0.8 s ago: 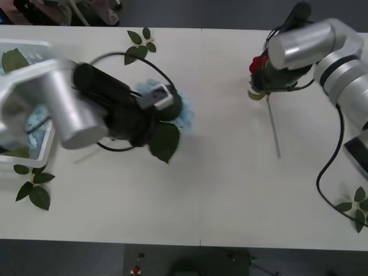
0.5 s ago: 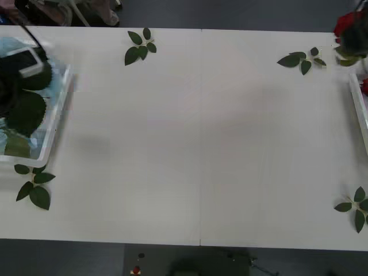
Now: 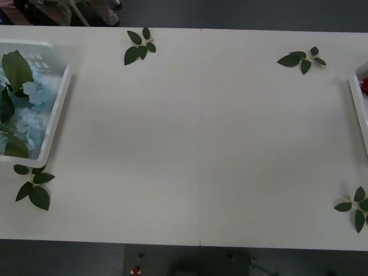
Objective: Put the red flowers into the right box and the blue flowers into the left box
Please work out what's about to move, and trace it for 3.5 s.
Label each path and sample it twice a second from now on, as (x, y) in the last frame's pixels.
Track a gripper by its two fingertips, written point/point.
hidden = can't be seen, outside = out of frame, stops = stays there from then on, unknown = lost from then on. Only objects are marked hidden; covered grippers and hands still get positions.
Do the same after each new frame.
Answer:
robot's left gripper: outside outside (129, 105)/(111, 88) (145, 116)/(127, 90) (153, 113)/(135, 86) stops
robot's right gripper: outside outside outside (351, 58)/outside (287, 57)/(294, 42) (237, 91)/(238, 74) (220, 111)/(219, 89) (209, 121)/(210, 99)

